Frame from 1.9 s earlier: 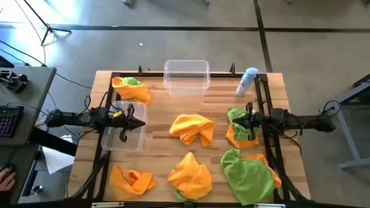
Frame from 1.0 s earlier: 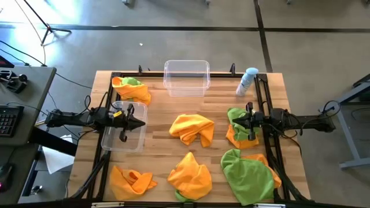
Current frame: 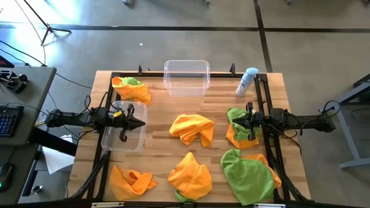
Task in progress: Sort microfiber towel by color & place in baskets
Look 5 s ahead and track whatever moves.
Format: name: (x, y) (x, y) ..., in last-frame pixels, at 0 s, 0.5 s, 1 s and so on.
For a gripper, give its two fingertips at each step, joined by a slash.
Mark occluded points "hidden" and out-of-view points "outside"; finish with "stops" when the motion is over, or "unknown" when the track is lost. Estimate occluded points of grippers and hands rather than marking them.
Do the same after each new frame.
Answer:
green microfiber towel: (244, 123) (244, 123) (244, 123) (244, 123) (244, 123) (244, 123) (244, 123) (244, 123) (243, 120) (241, 111) (240, 102)
robot's right gripper: (233, 121)/(233, 121) (233, 121)/(233, 121) (233, 121)/(233, 121) (233, 121)/(233, 121) (235, 116)/(235, 116) (245, 94)/(245, 94) (250, 101)/(251, 101) (248, 116)/(254, 113) (243, 123)/(250, 120) (247, 122)/(247, 121) (249, 101)/(249, 101)

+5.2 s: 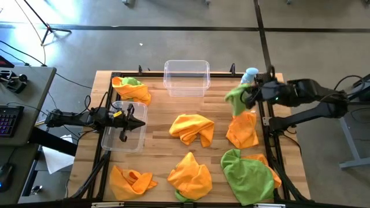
green microfiber towel: (239, 99) (209, 74) (194, 71) (190, 78) (189, 79) (190, 77) (190, 76) (189, 78) (189, 81) stops
robot's right gripper: (244, 88)/(244, 88) (216, 62)/(216, 62) (194, 57)/(194, 57) (187, 69)/(187, 69) (188, 74)/(188, 74) (193, 66)/(193, 66) (194, 64)/(194, 64) (191, 66)/(191, 66) (191, 74)/(191, 74) (189, 75)/(194, 74) (201, 80)/(204, 78)

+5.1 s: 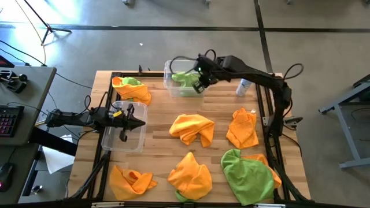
robot's left gripper: (145, 123)/(145, 123) (145, 116)/(145, 116) (156, 110)/(156, 110) (155, 97)/(155, 97) (135, 86)/(135, 86) (127, 81)/(131, 82) (128, 85)/(132, 86) stops
robot's right gripper: (203, 82)/(205, 80) (215, 94)/(215, 94) (226, 119)/(226, 119) (227, 130)/(227, 130) (227, 123)/(227, 123) (228, 113)/(228, 113) stops

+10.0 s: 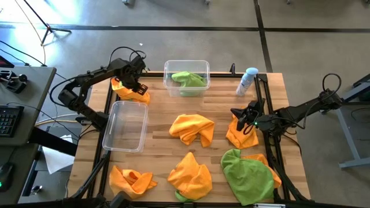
orange microfiber towel: (131, 91) (131, 91) (130, 91) (130, 89) (130, 87) (129, 79) (133, 101) (131, 129) stops
green microfiber towel: (131, 84) (131, 84) hidden hidden (143, 91) stops
robot's left gripper: (132, 89)/(136, 91) (133, 92)/(136, 94) (133, 92)/(133, 92) (126, 84)/(126, 84) (120, 80)/(120, 80) (115, 69)/(115, 69) (124, 96)/(124, 96) (122, 125)/(122, 125) (124, 122)/(124, 122) (119, 124)/(119, 124) (124, 118)/(125, 119)
robot's right gripper: (231, 110)/(231, 110) (231, 110)/(231, 110) (231, 110)/(231, 110) (231, 110)/(231, 110) (230, 112)/(230, 112) (230, 112)/(230, 112) (230, 113)/(230, 113) (230, 115)/(230, 115) (229, 117)/(229, 117) (226, 117)/(226, 117) (214, 119)/(214, 119)

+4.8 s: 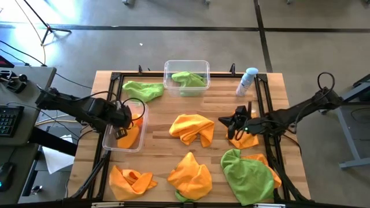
orange microfiber towel: (193, 129) (193, 129) (193, 129) (193, 129) (193, 129) (193, 129) (193, 129) (195, 129) (185, 112) (175, 115) (176, 116)
robot's left gripper: (124, 121)/(124, 121) (124, 116)/(126, 120) (126, 114)/(127, 120) (129, 113)/(130, 119) (129, 114)/(130, 120) (130, 114)/(131, 120) (130, 114)/(131, 120) (135, 112)/(137, 118) (154, 109)/(154, 116) (171, 104)/(172, 112) (173, 109)/(174, 117)
robot's right gripper: (218, 119)/(218, 119) (211, 120)/(211, 120) (211, 130)/(211, 130) (234, 129)/(234, 129) (215, 129)/(219, 127) (197, 127)/(201, 121) (197, 129)/(199, 122) (199, 126)/(199, 125) (193, 109)/(193, 109) (180, 111)/(180, 110) (174, 111)/(174, 111)

